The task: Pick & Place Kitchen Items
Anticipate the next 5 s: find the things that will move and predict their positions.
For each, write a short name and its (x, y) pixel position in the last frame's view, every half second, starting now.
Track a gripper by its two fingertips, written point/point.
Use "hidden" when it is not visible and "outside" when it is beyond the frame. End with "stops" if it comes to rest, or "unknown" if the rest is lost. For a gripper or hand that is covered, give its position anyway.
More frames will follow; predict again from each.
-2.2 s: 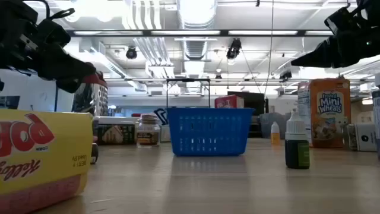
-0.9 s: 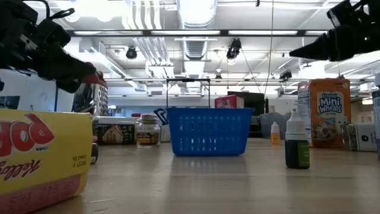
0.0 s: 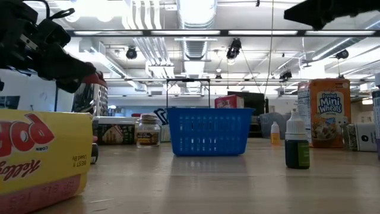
robot's right gripper: (282, 16)/(281, 19) (275, 27)/(273, 31) (271, 14)/(266, 23) (251, 15)/(248, 24) (268, 32)/(262, 40) (304, 30)/(296, 38) (318, 24)/(309, 32) (335, 52)/(322, 60) (333, 66)/(317, 74) (338, 79)/(320, 85) (335, 90)/(319, 94)

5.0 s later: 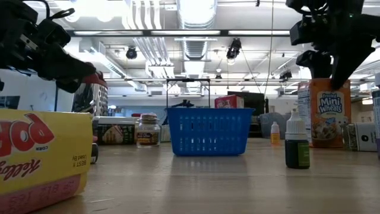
orange Mini Wheats cereal box: (324, 113) (324, 113) (324, 113) (325, 111) (312, 98) (293, 78) (288, 67) (293, 69) (298, 75) (296, 89) (284, 99)
robot's right gripper: (335, 90)/(319, 94) (339, 98)/(320, 101) (336, 99)/(323, 101) (335, 99)/(325, 101) (322, 88)/(312, 89) (299, 68)/(296, 68) (289, 58)/(292, 58) (296, 63)/(303, 63) (297, 68)/(305, 68) (291, 80)/(300, 80) (282, 93)/(290, 93)

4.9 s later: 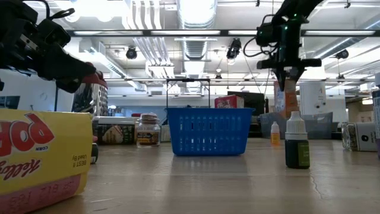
orange Mini Wheats cereal box: (286, 99) (280, 101) (277, 109) (274, 118) stops
robot's right gripper: (283, 92)/(290, 91) (277, 93)/(285, 93) (273, 102)/(282, 102) (271, 112)/(278, 112) (268, 111)/(279, 111) (264, 105)/(278, 105) (265, 92)/(277, 92) (266, 77)/(276, 78) (266, 59)/(272, 61) (261, 49)/(264, 49) (270, 61)/(273, 61)

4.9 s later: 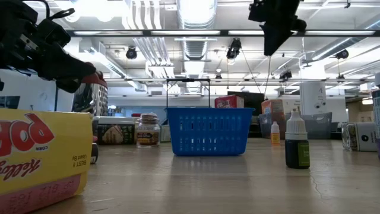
small yellow dropper bottle: (275, 133) (275, 133) (275, 133) (275, 133) (275, 133) (275, 133) (275, 133) (274, 133) (274, 133) (274, 131) (257, 118)
robot's right gripper: (267, 56)/(270, 57) (274, 75)/(277, 76) (273, 92)/(277, 92) (273, 106)/(275, 106) (270, 112)/(273, 112) (272, 129)/(276, 128) (271, 130)/(275, 130) (272, 130)/(274, 130) (272, 130)/(274, 130) (273, 130)/(274, 130) (255, 112)/(256, 113)

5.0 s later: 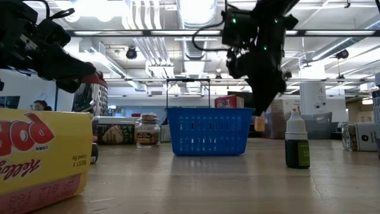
small yellow dropper bottle: (259, 120) (227, 83) (207, 72) (197, 85) (191, 95) (188, 105) (187, 118) (187, 131) (186, 135) stops
robot's right gripper: (257, 114)/(259, 115) (227, 76)/(228, 78) (209, 64)/(210, 66) (200, 83)/(201, 86) (190, 91)/(191, 93) (188, 105)/(190, 107) (186, 124)/(188, 125) (187, 125)/(188, 126) (187, 125)/(188, 126) (186, 124)/(189, 127) (183, 115)/(187, 118)

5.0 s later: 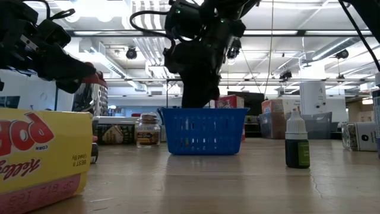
robot's right gripper: (185, 115)/(188, 118) (196, 89)/(197, 90) (216, 70)/(216, 70) (250, 65)/(250, 65) (276, 33)/(276, 33) (318, 30)/(318, 30) (370, 56)/(370, 56) outside outside outside outside

